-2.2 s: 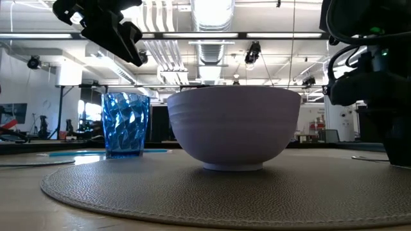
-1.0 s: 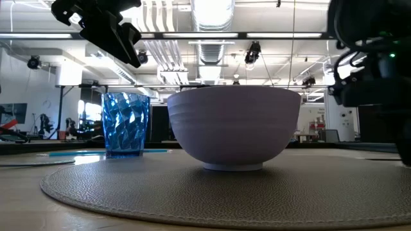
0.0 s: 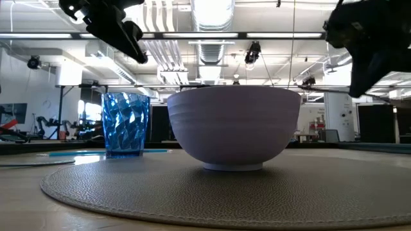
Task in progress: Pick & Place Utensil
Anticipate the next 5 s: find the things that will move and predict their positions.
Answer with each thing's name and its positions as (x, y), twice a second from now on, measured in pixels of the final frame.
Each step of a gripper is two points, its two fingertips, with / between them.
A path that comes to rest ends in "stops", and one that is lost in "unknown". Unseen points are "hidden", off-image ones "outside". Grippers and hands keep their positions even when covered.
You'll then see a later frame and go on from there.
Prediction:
metal fork: (362, 96) (345, 77) (292, 39) (282, 31) (271, 35) (259, 38) (249, 40) (241, 40) (236, 40) (235, 42) (228, 47)
robot's left gripper: (144, 59)/(137, 55) (158, 45)/(152, 40) (180, 30)/(179, 22) (210, 21)/(211, 10) (228, 14)/(231, 2) (231, 11)/outside (230, 11)/outside (229, 17)/(233, 7) (230, 12)/(231, 12) (231, 10)/(231, 10) (225, 14)/(225, 14)
robot's right gripper: (353, 96)/(353, 96) (325, 73)/(325, 73) (284, 36)/(284, 36) (271, 21)/(271, 21) (266, 19)/(266, 19) (248, 28)/(248, 28) (240, 34)/(240, 34) (233, 26)/(233, 26) (231, 31)/(231, 31) (231, 29)/(231, 29) (234, 11)/(239, 14)

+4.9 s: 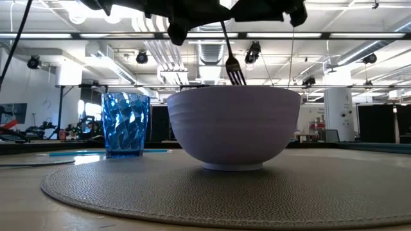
metal fork: (230, 46) (223, 48) (221, 44) (224, 40) (228, 40) (229, 39) (234, 39) (248, 36) (283, 31) (289, 34) (282, 45)
robot's left gripper: (227, 15)/(227, 15) (222, 22)/(222, 22) (222, 1)/(222, 1) outside outside outside outside outside outside outside outside
robot's right gripper: (231, 15)/(236, 18) outside/(250, 1) outside outside outside outside outside outside outside outside (288, 9)/(288, 9)

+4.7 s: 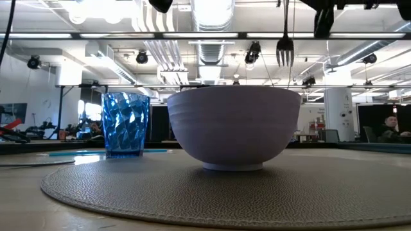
metal fork: (285, 31) (280, 54) (267, 71) (255, 87) (252, 99) hidden hidden hidden (244, 113) hidden hidden
robot's right gripper: outside (284, 23)/(284, 24) (260, 28)/(260, 28) (257, 59)/(257, 59) (255, 72)/(255, 72) (248, 79)/(248, 79) (247, 80)/(247, 80) (246, 79)/(247, 83) (247, 78)/(250, 87) (247, 76)/(251, 90) (253, 71)/(257, 87)

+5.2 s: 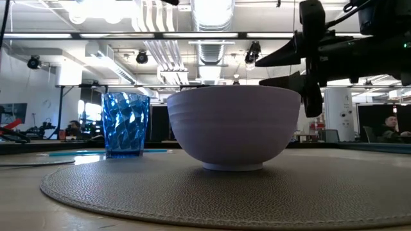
robot's left gripper: (175, 4)/outside (139, 10)/(140, 7) (116, 38)/(119, 37) (99, 62)/(100, 61) (80, 91)/(80, 89) (69, 115)/(68, 113) (63, 129)/(62, 128) (62, 138)/(63, 138) (62, 145)/(63, 147) (56, 153)/(58, 156) (56, 155)/(56, 155)
robot's right gripper: (256, 67)/(260, 83) (268, 38)/(268, 56) (278, 10)/(273, 31) stops

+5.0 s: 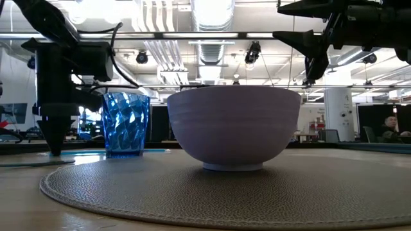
blue straw: (105, 152) (106, 148) (112, 130) (124, 98) (142, 60) (160, 30) (157, 23) (152, 28) (156, 33) stops
robot's left gripper: (56, 155)/(56, 155) (58, 151)/(58, 151) (68, 135)/(68, 135) (89, 109)/(89, 109) (111, 76)/(111, 76) (137, 54)/(137, 54) (140, 46)/(140, 46) (137, 56)/(137, 56) (137, 67)/(137, 67) (135, 70)/(135, 70) (133, 68)/(133, 68)
robot's right gripper: (277, 13)/(273, 34) (277, 13)/(273, 34) (277, 13)/(273, 34) (277, 13)/(273, 34) (277, 13)/(273, 34) outside/(264, 14) (247, 4)/(247, 19) (246, 3)/(247, 18) outside/(235, 12) outside (174, 2)/(179, 11)

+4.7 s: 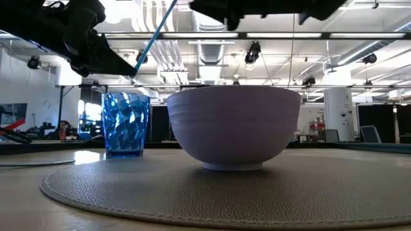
blue straw: (155, 35) (153, 33) (152, 32) (152, 32) (153, 37) (150, 39) (148, 35) (147, 34) (147, 35) (143, 36) (136, 42)
robot's left gripper: (135, 70)/(135, 70) (133, 66)/(133, 66) (134, 64)/(134, 64) (134, 64)/(134, 64) (134, 63)/(135, 61) (140, 11)/(141, 4) outside outside outside outside (154, 12)/(154, 12)
robot's right gripper: outside/(192, 4) (163, 4)/(168, 13) (156, 19)/(159, 23) (157, 20)/(157, 20) (156, 28)/(156, 28) (154, 23)/(154, 23) (151, 16)/(151, 16) (152, 16)/(152, 16) (152, 18)/(152, 18) (167, 12)/(168, 18) outside/(218, 5)

